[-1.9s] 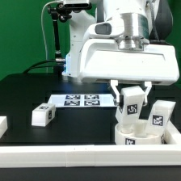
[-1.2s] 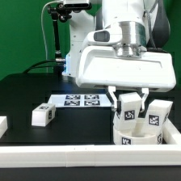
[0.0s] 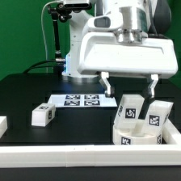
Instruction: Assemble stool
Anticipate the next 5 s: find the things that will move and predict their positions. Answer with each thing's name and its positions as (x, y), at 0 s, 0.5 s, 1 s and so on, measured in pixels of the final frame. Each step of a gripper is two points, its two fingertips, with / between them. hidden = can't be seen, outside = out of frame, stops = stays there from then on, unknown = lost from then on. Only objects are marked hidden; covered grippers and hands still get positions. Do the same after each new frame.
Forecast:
white stool leg with tags: (129, 113) (129, 113) (129, 113) (129, 113) (129, 113) (129, 113) (129, 113) (129, 113) (129, 113) (128, 114) (123, 114)
white stool leg with tags: (158, 119) (158, 119) (158, 119) (158, 119) (158, 119) (158, 119) (158, 119) (158, 119) (158, 119) (157, 119) (151, 119)
round white stool seat: (137, 135) (137, 135) (137, 135) (137, 135) (137, 135) (137, 135) (137, 135) (137, 135) (137, 135) (137, 135) (132, 135)
gripper: (114, 96)/(145, 98) (111, 87)/(144, 88) (113, 91)/(144, 90) (114, 93)/(145, 90) (117, 96)/(144, 90) (116, 97)/(136, 90) (120, 98)/(128, 91) (125, 104)/(120, 95) (132, 109)/(125, 99) (128, 107)/(125, 102) (121, 107)/(123, 101)

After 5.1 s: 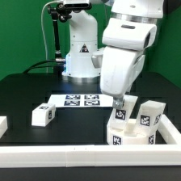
white stool leg with tags: (122, 114) (122, 114) (120, 114) (122, 115) (123, 116) (124, 116) (126, 115) (127, 115) (126, 115) stops
white stool leg with tags: (149, 119) (150, 119) (150, 120) (152, 120) (156, 120) (159, 121) (161, 121) (161, 121) (161, 123) stops
round white stool seat: (131, 135) (131, 135) (132, 135) (134, 135) (138, 136) (140, 136) (143, 137) (143, 137) (143, 138) stops
gripper: (119, 107)/(122, 101) (116, 106)/(125, 103) (110, 106)/(125, 103) (113, 105)/(130, 104) (116, 105)/(133, 107) (118, 104)/(134, 108) (123, 104)/(135, 109) (128, 104)/(134, 109) (131, 105)/(130, 110) (133, 103)/(130, 112) (134, 101)/(134, 111)

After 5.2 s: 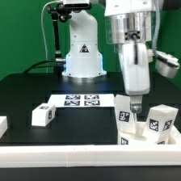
white stool leg with tags: (160, 123) (160, 123) (160, 123) (160, 123) (160, 123) (160, 123) (160, 123) (160, 123) (160, 123) (156, 126) (151, 127)
gripper: (133, 101)/(136, 111) (127, 100)/(142, 108) (122, 91)/(143, 96) (115, 89)/(144, 91) (117, 91)/(152, 90) (114, 92)/(148, 90) (120, 97)/(143, 93) (121, 102)/(136, 95) (122, 109)/(136, 101) (124, 107)/(132, 103) (120, 106)/(133, 103)

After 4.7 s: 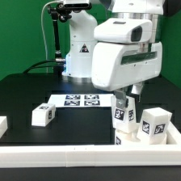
white stool leg with tags: (124, 115) (125, 114) (126, 114) (129, 113) (136, 112) (144, 112) (152, 113) (160, 113) stops
white stool leg with tags: (154, 126) (150, 128) (147, 128) (142, 128) (136, 126) (130, 124) (124, 120) (126, 112) (128, 109) stops
round white stool seat: (141, 140) (140, 140) (141, 140) (142, 140) (144, 140) (144, 140) (144, 140) (142, 135) (141, 133) stops
gripper: (123, 107)/(132, 103) (118, 106)/(133, 104) (118, 105)/(135, 104) (120, 103)/(137, 104) (129, 101)/(144, 105) (136, 100)/(148, 105) (148, 100)/(158, 105) (157, 100)/(163, 104) (160, 100)/(162, 105) (162, 95)/(166, 104) (163, 90)/(171, 98)

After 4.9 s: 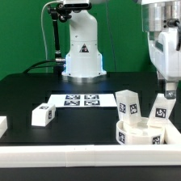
white stool leg with tags: (161, 113) (161, 113) (161, 113) (161, 113) (161, 113) (161, 113) (161, 113) (161, 113) (161, 113) (158, 113) (154, 113)
round white stool seat: (141, 133) (141, 133) (141, 133) (141, 133) (141, 133) (141, 133) (141, 133) (141, 133) (140, 133) (138, 134) (135, 134)
gripper: (164, 89)/(170, 98) (158, 88)/(178, 97) (153, 89)/outside (149, 90)/outside (146, 91)/(178, 90) (150, 93)/(173, 89) (151, 95)/(164, 89) (157, 100)/(161, 93) (154, 103)/(157, 98) (153, 103)/(157, 99) (141, 102)/(152, 99)

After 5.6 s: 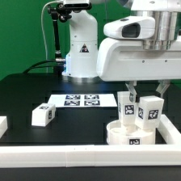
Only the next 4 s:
white stool leg with tags: (149, 114) (148, 115) (147, 115) (147, 115) (147, 115) (146, 115) (144, 115) (142, 115) (142, 115)
white stool leg with tags: (127, 109) (129, 109) (136, 108) (143, 107) (151, 107) (154, 108) (156, 109) stops
round white stool seat: (131, 135) (132, 134) (134, 133) (137, 131) (140, 130) stops
gripper: (138, 102)/(154, 101) (138, 101)/(156, 102) (142, 102)/(159, 104) (144, 101)/(159, 105) (151, 102)/(162, 106) (149, 102)/(155, 108) (150, 103)/(152, 108) (149, 99)/(153, 108) (150, 89)/(158, 98)

